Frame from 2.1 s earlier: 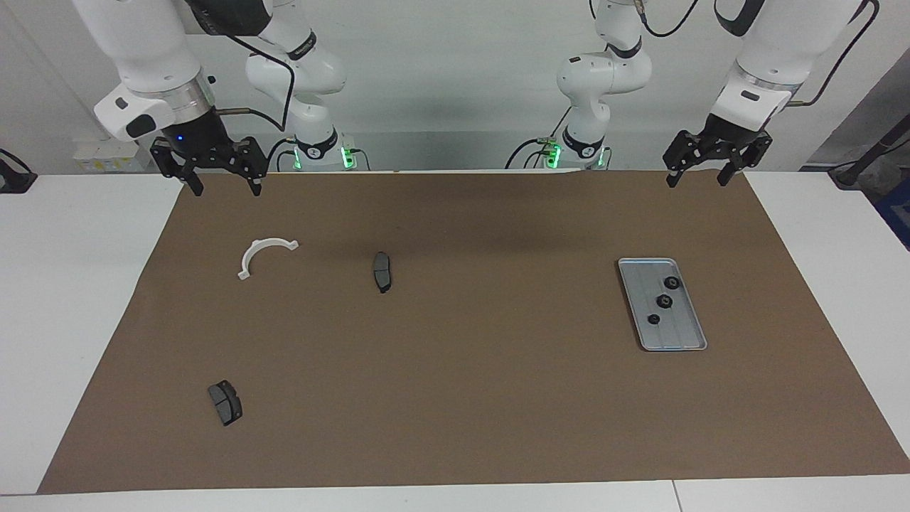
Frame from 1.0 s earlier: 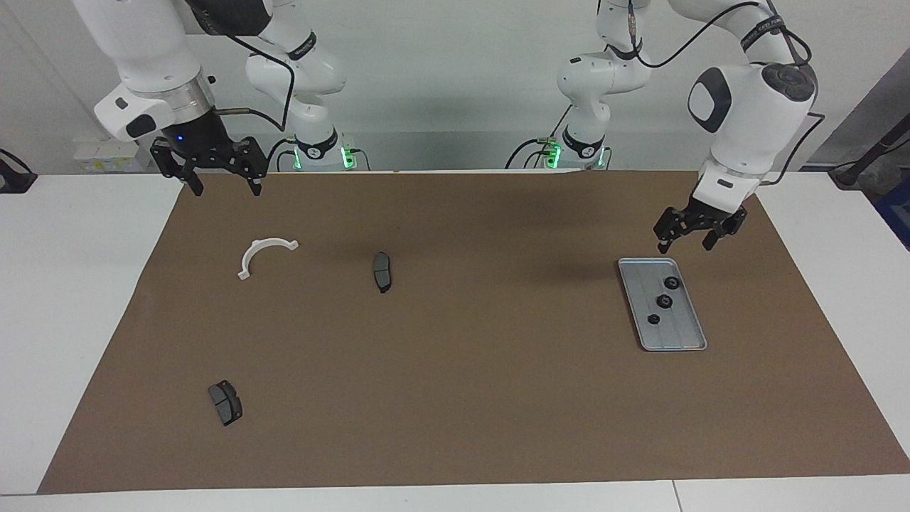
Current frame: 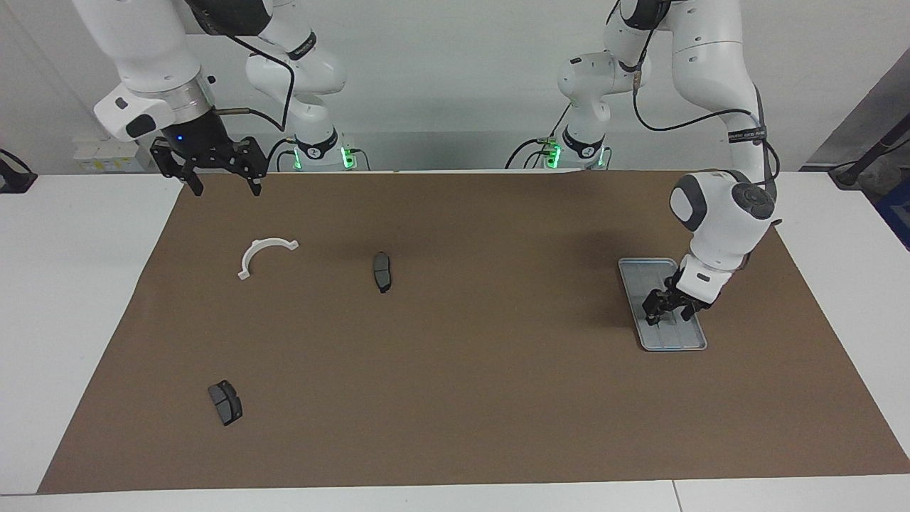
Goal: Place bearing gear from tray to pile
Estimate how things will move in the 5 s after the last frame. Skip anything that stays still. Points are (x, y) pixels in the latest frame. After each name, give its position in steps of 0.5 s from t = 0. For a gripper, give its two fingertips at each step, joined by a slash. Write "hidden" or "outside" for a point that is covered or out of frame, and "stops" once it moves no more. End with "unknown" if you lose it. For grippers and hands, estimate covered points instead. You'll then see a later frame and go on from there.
small black bearing gear: (654, 319) (654, 319) (654, 319) (653, 323) (610, 317) (512, 294) (466, 283) stops
robot's left gripper: (652, 323)/(685, 319) (646, 322)/(669, 319) (649, 321)/(660, 320) (651, 324)/(661, 323) (611, 320)/(620, 318) (513, 299)/(522, 296) (459, 281)/(473, 277) (471, 290)/(502, 277) (600, 321)/(630, 306) (664, 306)/(701, 302) (656, 304)/(688, 302)
robot's right gripper: (201, 192)/(255, 192) (201, 192)/(255, 192) (201, 192)/(255, 192) (202, 191)/(256, 191) (205, 193)/(259, 192) (207, 199)/(261, 198) (208, 198)/(262, 197) (234, 203)/(286, 201) (362, 226)/(408, 221) (439, 249)/(481, 245) (473, 266)/(512, 265)

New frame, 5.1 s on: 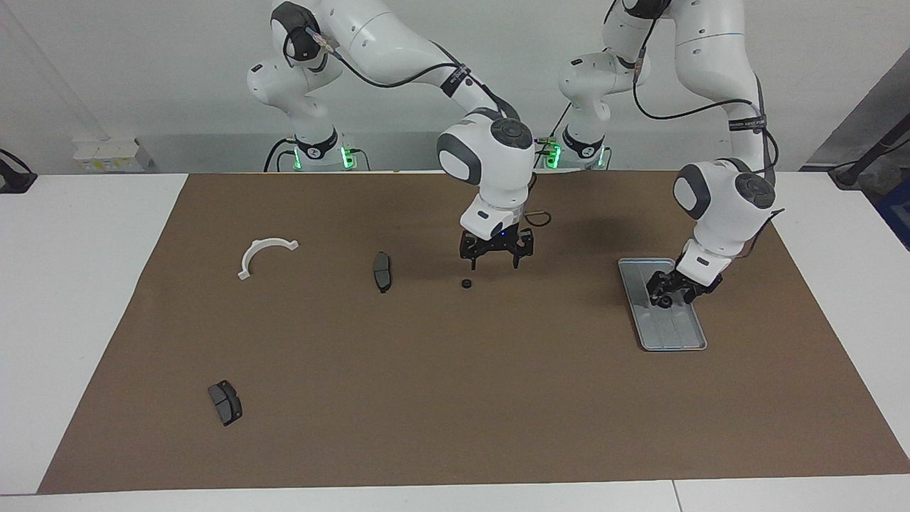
small black bearing gear: (466, 283) (466, 283) (466, 283) (466, 283) (466, 283) (466, 283) (465, 284) (429, 288) (380, 290) (325, 291) (271, 293)
black bearing gear: (664, 302) (664, 302) (664, 302) (658, 306) (640, 310) (616, 309) (604, 309) (578, 305) (524, 289) (480, 280) (468, 280)
robot's left gripper: (655, 304)/(687, 302) (653, 303)/(675, 302) (657, 304)/(671, 303) (653, 309)/(667, 308) (634, 313)/(647, 311) (612, 313)/(625, 310) (601, 312)/(614, 309) (580, 310)/(592, 306) (517, 294)/(529, 290) (470, 278)/(483, 275) (453, 274)/(486, 267)
robot's right gripper: (474, 268)/(513, 267) (468, 277)/(506, 276) (461, 284)/(496, 282) (459, 286)/(486, 284) (456, 281)/(469, 280) (461, 284)/(474, 282) (463, 284)/(472, 283) (428, 290)/(438, 289) (372, 288)/(382, 288) (325, 289)/(335, 289) (260, 292)/(270, 291)

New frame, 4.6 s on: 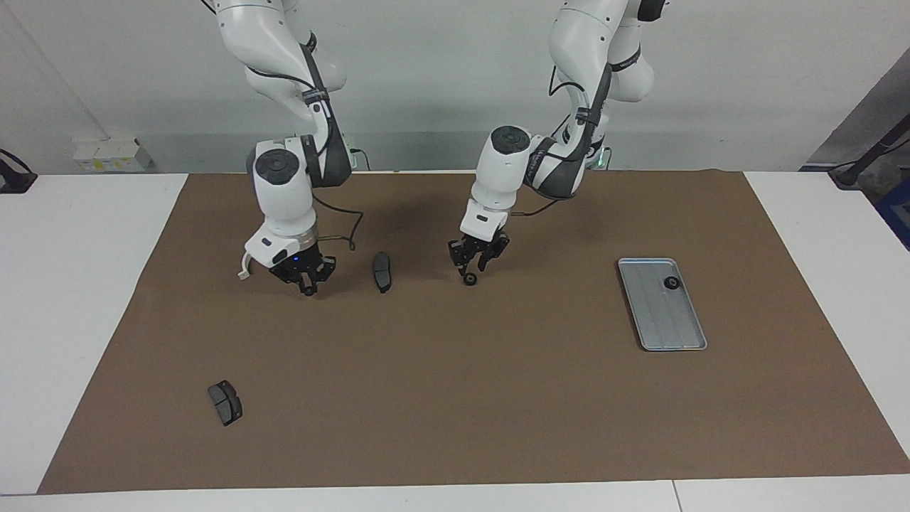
small black bearing gear: (309, 292) (256, 293) stops
black bearing gear: (469, 279) (468, 280) (468, 280) (468, 280) (468, 280) (468, 280) (468, 280) (468, 280) (468, 280) (459, 283) (412, 282)
black bearing gear: (671, 283) (671, 283) (671, 283) (671, 283) (671, 283) (671, 283) (671, 283) (670, 284) (663, 287) (638, 291) (577, 284)
robot's left gripper: (462, 275)/(478, 272) (461, 279)/(494, 271) (540, 310)/(570, 297) (604, 305)/(639, 299) (660, 291)/(697, 292) (657, 283)/(691, 284) (659, 283)/(683, 284) (662, 284)/(676, 284) (665, 288)/(679, 288) (637, 294)/(651, 293) (574, 290)/(587, 287)
robot's right gripper: (306, 290)/(316, 290) (251, 291)/(261, 291) (240, 295)/(264, 293) (263, 290)/(302, 286) (353, 275)/(393, 271) (411, 267)/(451, 265) (446, 271)/(484, 268) (456, 282)/(489, 280) (455, 286)/(484, 284) (461, 289)/(474, 288) (402, 289)/(416, 289)

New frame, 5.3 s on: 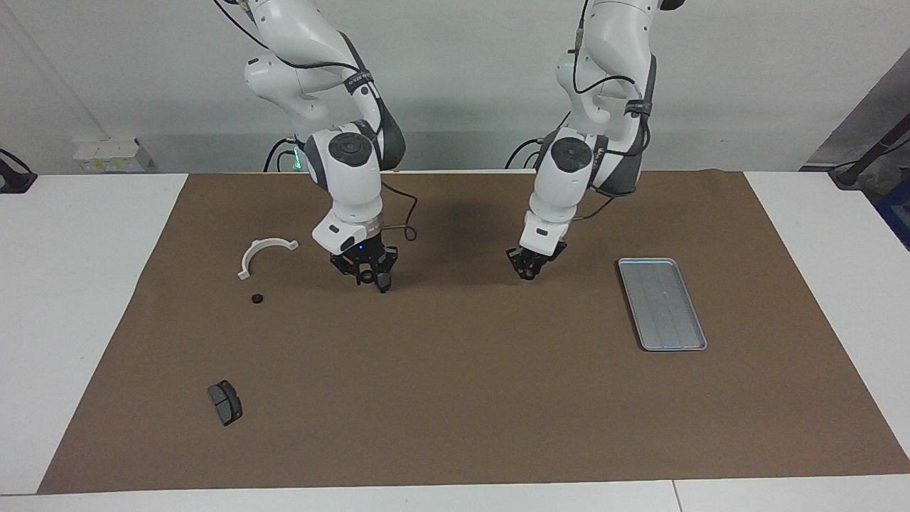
black bearing gear: (367, 276) (334, 278) (321, 283) stops
black bearing gear: (525, 273) (497, 271) (492, 277) (489, 280) (489, 280) (489, 280) (489, 280) (489, 280) (486, 280) (479, 282) (413, 284)
robot's left gripper: (522, 278)/(534, 274) (480, 269)/(495, 266) (478, 270)/(513, 262) (556, 266)/(593, 254) (639, 225)/(682, 220) (681, 212)/(728, 207) (688, 219)/(737, 215) (685, 222)/(732, 217) (683, 219)/(729, 214) stops
robot's right gripper: (361, 283)/(375, 282) (304, 288)/(319, 286) (304, 287)/(320, 284) (299, 287)/(339, 281) (357, 276)/(397, 272) (420, 267)/(458, 265) (464, 282)/(499, 282) (470, 285)/(501, 285) (476, 286)/(494, 286) (477, 286)/(491, 286) (405, 289)/(420, 290)

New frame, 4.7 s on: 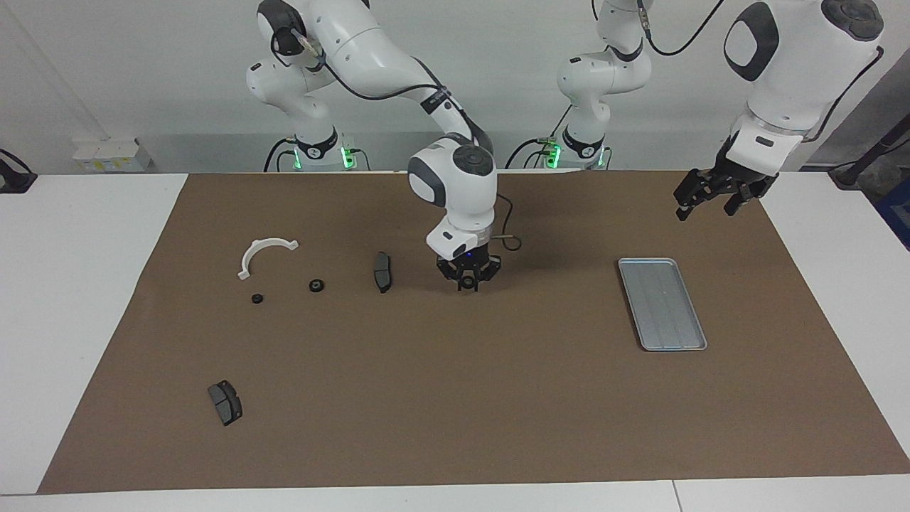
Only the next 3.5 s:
black bearing gear: (468, 283) (371, 284) (307, 300) (296, 326) stops
robot's right gripper: (461, 289)/(474, 289) (367, 290)/(382, 290) (300, 308)/(315, 307) (282, 326)/(302, 324) (266, 316)/(308, 312) (241, 243)/(288, 243) (217, 193)/(269, 194) (221, 202)/(272, 204)

